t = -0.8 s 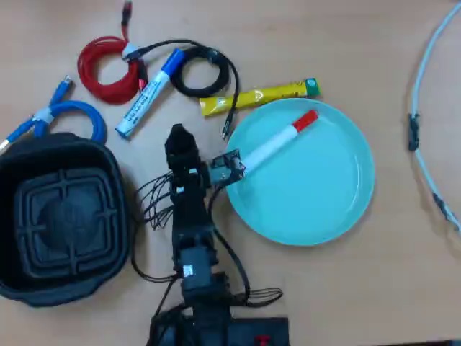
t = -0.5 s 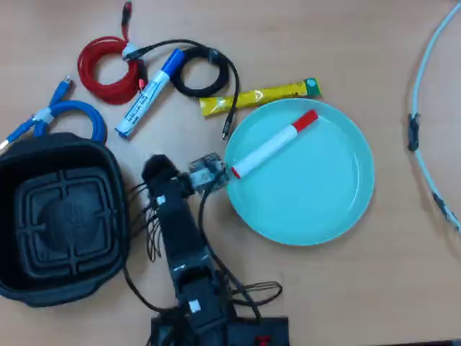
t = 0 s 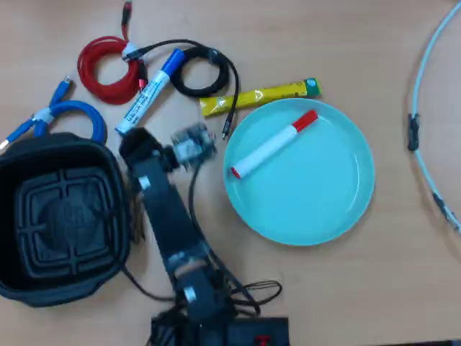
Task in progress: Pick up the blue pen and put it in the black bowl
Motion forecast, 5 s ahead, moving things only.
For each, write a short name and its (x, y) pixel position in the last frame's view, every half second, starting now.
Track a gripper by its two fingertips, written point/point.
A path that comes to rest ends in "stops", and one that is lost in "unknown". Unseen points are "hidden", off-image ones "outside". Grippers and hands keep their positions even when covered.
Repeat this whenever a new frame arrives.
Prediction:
blue-capped white marker pen: (150, 93) (150, 93) (150, 93) (150, 93) (151, 92) (151, 92) (152, 92) (155, 99) (151, 89) (121, 106) (82, 148)
gripper: (130, 129)/(150, 149) (118, 96)/(136, 116) (118, 112)/(139, 126) (125, 109)/(145, 122) (122, 92)/(144, 103) (124, 96)/(146, 107) (143, 105)/(146, 106) (143, 113)/(146, 114) (138, 97)/(141, 99) (108, 105)/(111, 107) (62, 145)/(65, 148)

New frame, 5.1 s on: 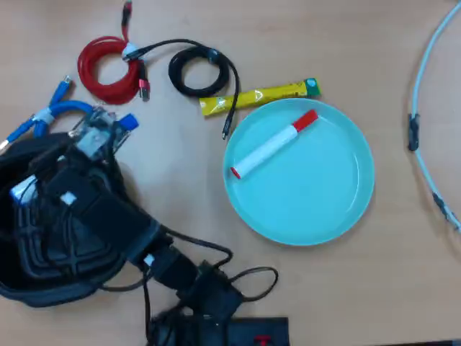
blue-capped white marker pen: (74, 158) (50, 196) (42, 211) (49, 214) (53, 210) (56, 206) stops
gripper: (52, 154)/(55, 157) (24, 197)/(27, 200) (12, 220)/(15, 223) (25, 224)/(27, 227) (24, 221)/(27, 225) (3, 192)/(26, 225) (2, 164)/(29, 204) (55, 95)/(85, 137) (103, 91)/(127, 132) (140, 143)/(160, 183) (196, 171)/(198, 212)

